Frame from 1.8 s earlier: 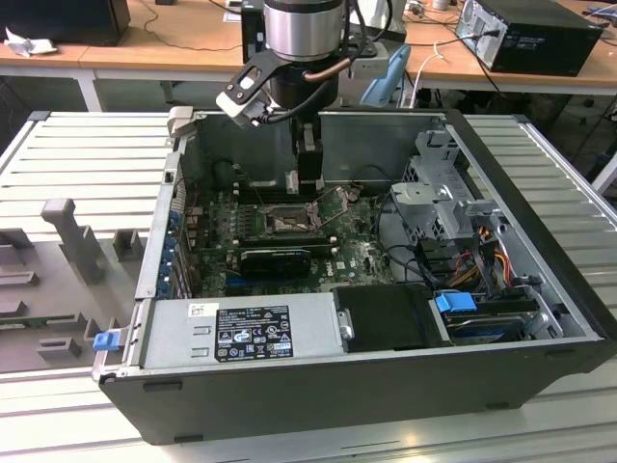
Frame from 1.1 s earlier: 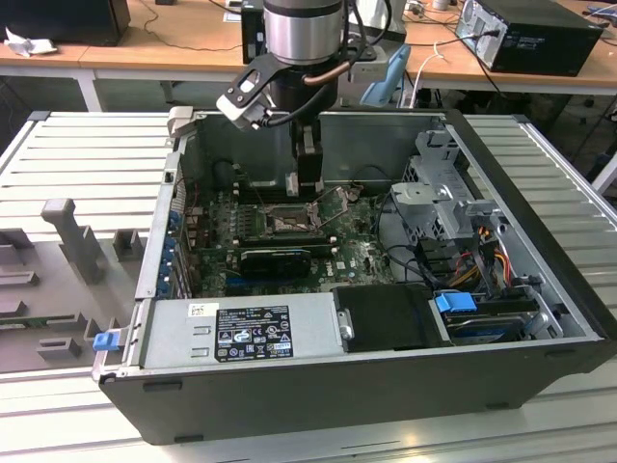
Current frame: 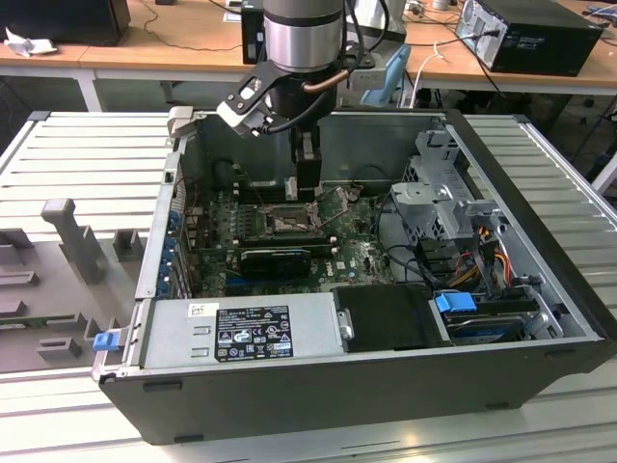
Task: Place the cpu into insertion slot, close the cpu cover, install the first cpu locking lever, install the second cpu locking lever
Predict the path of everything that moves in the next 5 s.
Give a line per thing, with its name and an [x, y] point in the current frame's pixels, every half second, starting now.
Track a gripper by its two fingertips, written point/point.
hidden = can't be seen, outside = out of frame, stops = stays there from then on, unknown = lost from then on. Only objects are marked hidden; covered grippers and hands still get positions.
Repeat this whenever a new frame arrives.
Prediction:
silver CPU chip: [304, 189] [303, 193] [302, 195] [300, 198] [300, 199] [300, 200] [299, 201] stops
gripper: [305, 202]/[303, 181] [305, 206]/[302, 185] [304, 210]/[301, 189] [302, 213]/[299, 192] [301, 214]/[299, 193] [301, 215]/[298, 194] [301, 215]/[298, 194] [300, 216]/[298, 195] stops

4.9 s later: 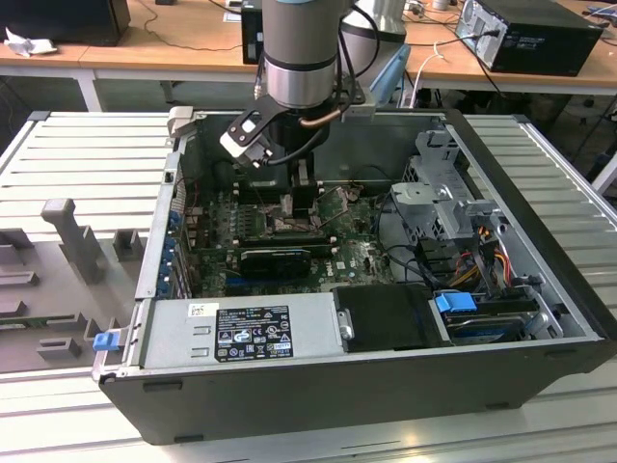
silver CPU chip: [298, 205] [297, 207] [297, 209] [292, 215] stops
gripper: [299, 220]/[297, 199] [299, 222]/[296, 202] [299, 222]/[295, 202] [292, 228]/[290, 208] [291, 231]/[289, 211] stops

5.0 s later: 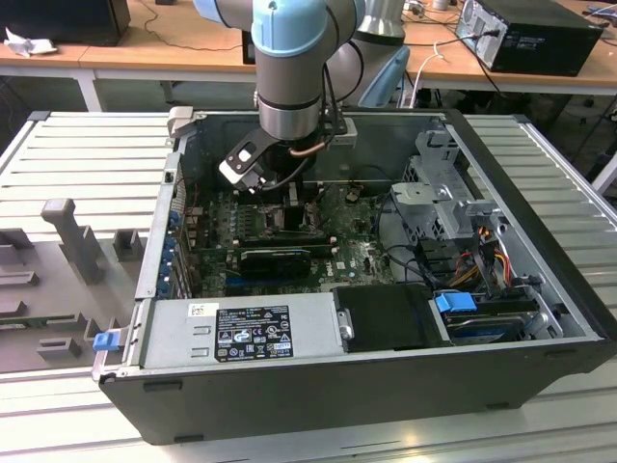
gripper: [291, 233]/[289, 214] [291, 234]/[288, 211] [291, 233]/[288, 210] [292, 228]/[289, 207] [291, 222]/[290, 212] [290, 216]/[290, 216] [290, 215]/[290, 215] [292, 215]/[292, 214] [294, 215]/[294, 214] stops

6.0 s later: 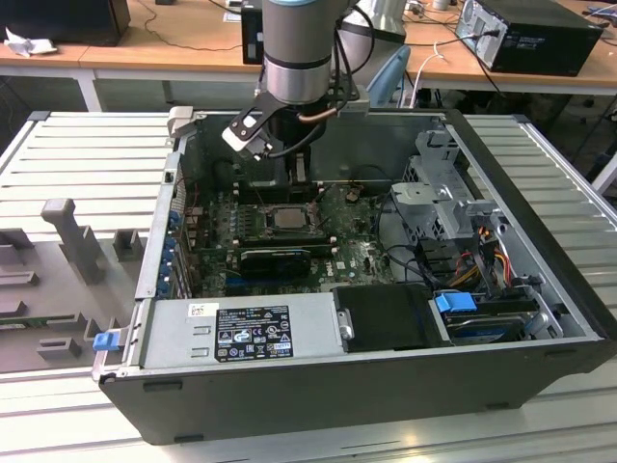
gripper: [296, 202]/[296, 202] [296, 198]/[296, 197] [296, 193]/[296, 193] [299, 192]/[299, 192] [301, 189]/[301, 188] [303, 187]/[303, 187] [309, 187]/[309, 186] [316, 186]/[316, 186] [327, 186]/[327, 186] [335, 186]/[335, 185] [343, 186]/[343, 185]

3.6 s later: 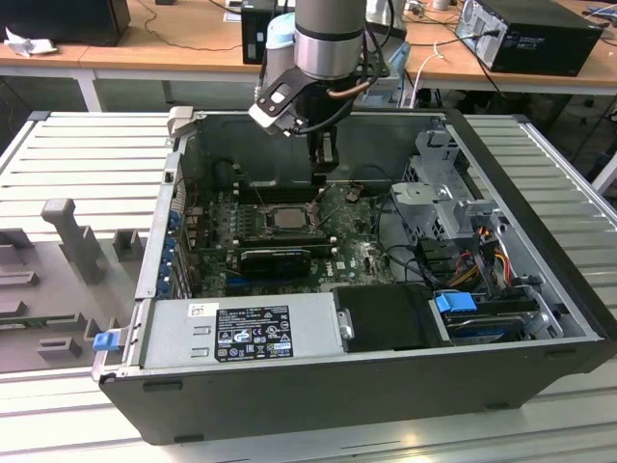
gripper: [318, 186]/[318, 186] [328, 186]/[328, 186] [336, 186]/[336, 185] [344, 186]/[344, 185] [349, 186]/[349, 186] [350, 190]/[350, 190] [352, 193]/[352, 193] [350, 197]/[350, 196] [345, 198]/[344, 198] stops

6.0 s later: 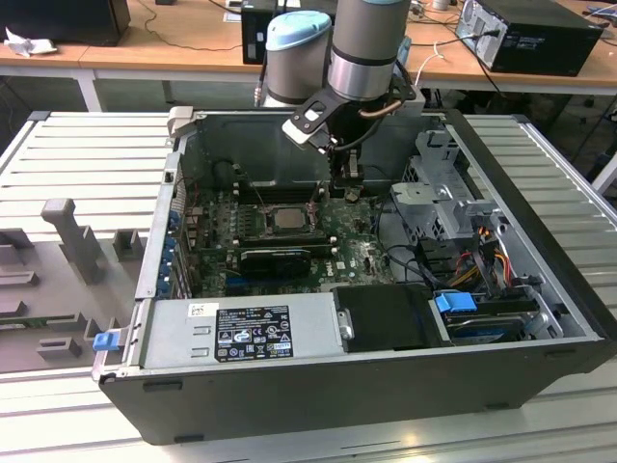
metal CPU socket cover: [319, 200] [318, 200] [316, 200] [315, 200] [314, 200] [313, 200] [312, 200] [306, 204] [294, 213] [291, 216] [290, 217]
gripper: [335, 199]/[335, 198] [333, 199]/[333, 199] [331, 199]/[331, 199] [329, 199]/[329, 199] [327, 199]/[327, 199] [325, 199]/[325, 199] [324, 199]/[324, 199] [323, 200]/[323, 200] [322, 200]/[321, 200] [317, 205]/[317, 205] [310, 208]/[310, 207]

